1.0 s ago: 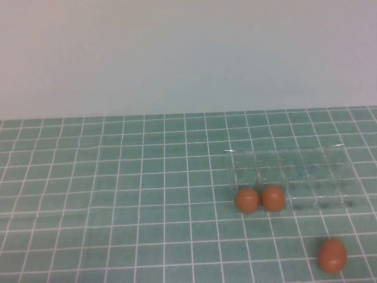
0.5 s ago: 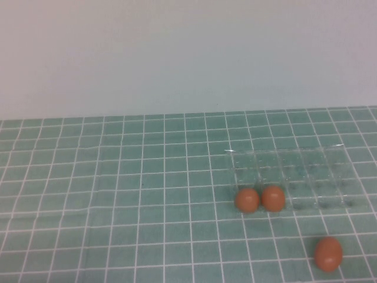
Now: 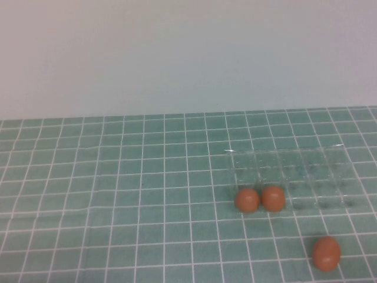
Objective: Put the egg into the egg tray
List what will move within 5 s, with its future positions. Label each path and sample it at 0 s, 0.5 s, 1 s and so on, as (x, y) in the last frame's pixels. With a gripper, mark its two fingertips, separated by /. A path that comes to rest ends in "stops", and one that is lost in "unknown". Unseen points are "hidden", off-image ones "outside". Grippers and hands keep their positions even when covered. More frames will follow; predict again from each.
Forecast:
brown egg: (326, 254) (326, 254) (326, 254) (326, 254) (326, 254) (326, 254) (325, 252) (324, 250) (323, 230) (322, 175) (299, 171)
robot's right gripper: outside outside outside outside outside (361, 231)/(361, 231) (333, 235)/(346, 237) (306, 243)/(342, 250) (307, 227)/(328, 228) (308, 165)/(328, 162) (293, 173)/(311, 167)

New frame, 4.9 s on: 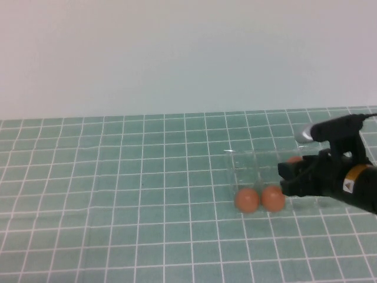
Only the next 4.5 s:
brown egg: (297, 170) (307, 178) (301, 190) (299, 193) stops
robot's right gripper: (285, 167)/(303, 162) (300, 175)/(318, 167) (293, 190)/(310, 182) (289, 190)/(311, 180) (304, 172)/(311, 168) outside outside outside outside outside

